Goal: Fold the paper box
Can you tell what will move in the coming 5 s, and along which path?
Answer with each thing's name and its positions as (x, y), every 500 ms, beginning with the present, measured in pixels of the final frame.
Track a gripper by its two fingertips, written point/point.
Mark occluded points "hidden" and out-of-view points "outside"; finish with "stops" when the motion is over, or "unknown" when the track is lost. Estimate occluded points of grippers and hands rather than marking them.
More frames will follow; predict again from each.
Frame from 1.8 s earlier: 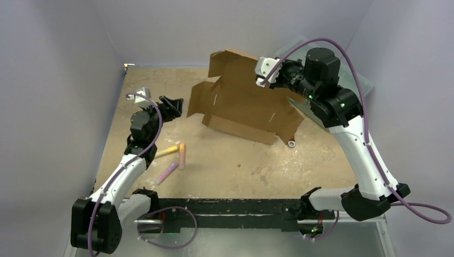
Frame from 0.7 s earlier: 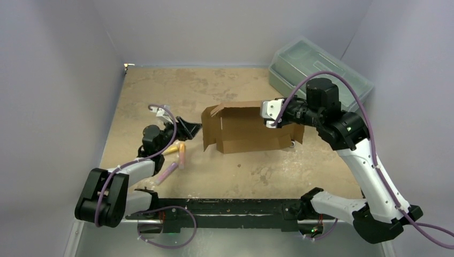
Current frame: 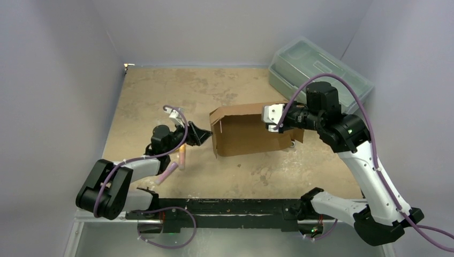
robot's left gripper: (203, 130)/(211, 132) (209, 130)/(218, 134) (211, 128)/(222, 131) (205, 129)/(219, 132) (202, 133)/(216, 137) stops
robot's right gripper: (266, 112)/(266, 112) (265, 113)/(265, 113) (265, 117)/(265, 116) (264, 119)/(264, 119) (263, 129)/(263, 128) (262, 131)/(262, 131) (261, 132)/(262, 131) (260, 130)/(260, 130) (257, 129)/(257, 128) (255, 127)/(255, 126) (254, 124)/(254, 124)

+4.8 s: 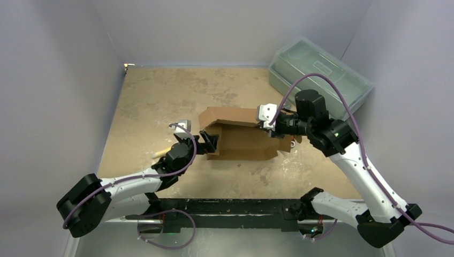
brown cardboard box: (246, 133) (246, 123) (247, 113) (245, 107) (241, 108) (238, 110) stops
robot's left gripper: (200, 135)/(217, 135) (199, 130)/(218, 129) (197, 118)/(216, 116) (204, 111)/(222, 111) (199, 117)/(217, 118) (199, 121)/(215, 124) (189, 130)/(205, 131) (184, 133)/(201, 134) (184, 131)/(200, 131) (189, 128)/(205, 131) (191, 118)/(206, 122)
robot's right gripper: (255, 126)/(255, 125) (255, 115)/(255, 114) (256, 105)/(256, 104) (251, 107)/(251, 106) (245, 112)/(245, 112) (244, 116)/(244, 115) (243, 116)/(244, 116) (243, 118)/(243, 118) (243, 120)/(243, 120) stops

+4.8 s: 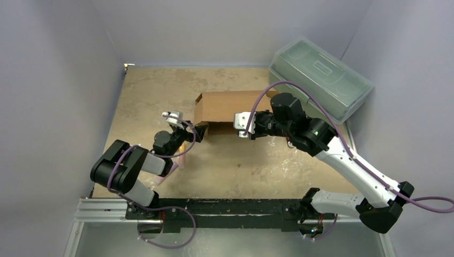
brown cardboard box: (236, 111) (236, 112) (235, 112) (235, 112) (234, 112) (233, 111) (232, 110) (231, 110) (229, 110) (227, 108) (226, 105)
robot's left gripper: (191, 120)/(206, 125) (188, 119)/(203, 123) (184, 118)/(200, 122) (190, 124)/(204, 127) (191, 123)/(204, 125) (187, 120)/(202, 124) (186, 122)/(202, 128) (177, 122)/(195, 127) (178, 127)/(195, 131) (179, 123)/(194, 126) (186, 113)/(198, 117)
robot's right gripper: (242, 121)/(242, 121) (241, 122)/(241, 122) (241, 123)/(241, 122) (240, 125)/(240, 125) (237, 130)/(237, 129) (237, 127)/(237, 126) (239, 126)/(239, 126) (238, 128)/(238, 127) (238, 127)/(238, 126) (234, 124)/(234, 123) (230, 120)/(230, 119)

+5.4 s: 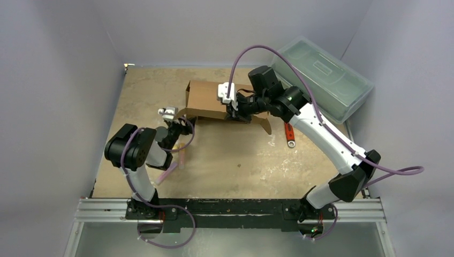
brown cardboard box: (226, 102) (227, 100) (230, 100) (233, 102) (233, 104) (235, 104) (234, 104) (234, 104) (234, 103) (236, 102) (238, 102)
robot's left gripper: (185, 114)/(195, 116) (185, 107)/(196, 109) (180, 111)/(193, 113) (176, 109)/(192, 112) (186, 110)/(200, 114) (190, 103)/(203, 109) (195, 103)/(206, 109) (199, 103)/(206, 107) (200, 101)/(204, 103) (202, 103)/(203, 103) (193, 110)/(201, 114)
robot's right gripper: (225, 119)/(225, 119) (223, 117)/(223, 117) (228, 109)/(229, 109) (234, 111)/(234, 110) (235, 115)/(235, 115) (233, 115)/(233, 115) (233, 113)/(233, 113) (231, 114)/(231, 114) (230, 114)/(230, 114) (233, 111)/(233, 111) (239, 108)/(239, 108)

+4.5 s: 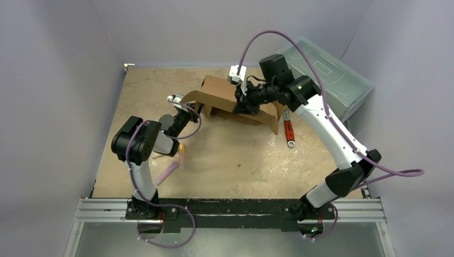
robot's left gripper: (202, 102)/(203, 103) (195, 109)/(202, 112) (182, 114)/(196, 115) (193, 130)/(203, 126) (189, 109)/(202, 108) (192, 101)/(206, 104) (195, 99)/(208, 103) (194, 98)/(205, 102) (182, 111)/(196, 113) (186, 106)/(203, 107) (191, 115)/(205, 116)

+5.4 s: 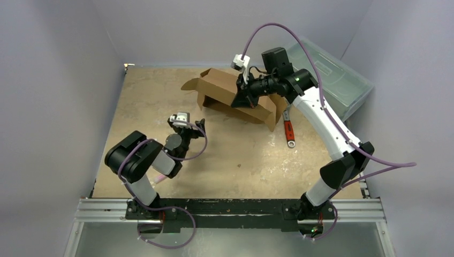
brown cardboard box: (237, 97) (237, 97) (237, 98) (246, 107) (250, 114) (251, 117) (251, 122) (246, 130) (242, 141) (240, 149) (243, 151)
robot's left gripper: (186, 116)/(204, 118) (193, 99)/(205, 99) (197, 101)/(198, 101) (205, 109)/(205, 109) (211, 117)/(211, 117) (209, 124)/(210, 124) (208, 128)/(209, 128) (202, 134)/(210, 135) (187, 132)/(202, 133) (187, 137)/(204, 136) (193, 131)/(207, 130)
robot's right gripper: (231, 105)/(231, 104) (231, 105)/(231, 105) (231, 106)/(231, 106) (241, 111)/(241, 111) (246, 114)/(246, 114) (243, 116)/(243, 116) (240, 121)/(240, 121) (241, 127)/(241, 127) (244, 126)/(244, 126) (251, 117)/(251, 116) (256, 109)/(256, 109)

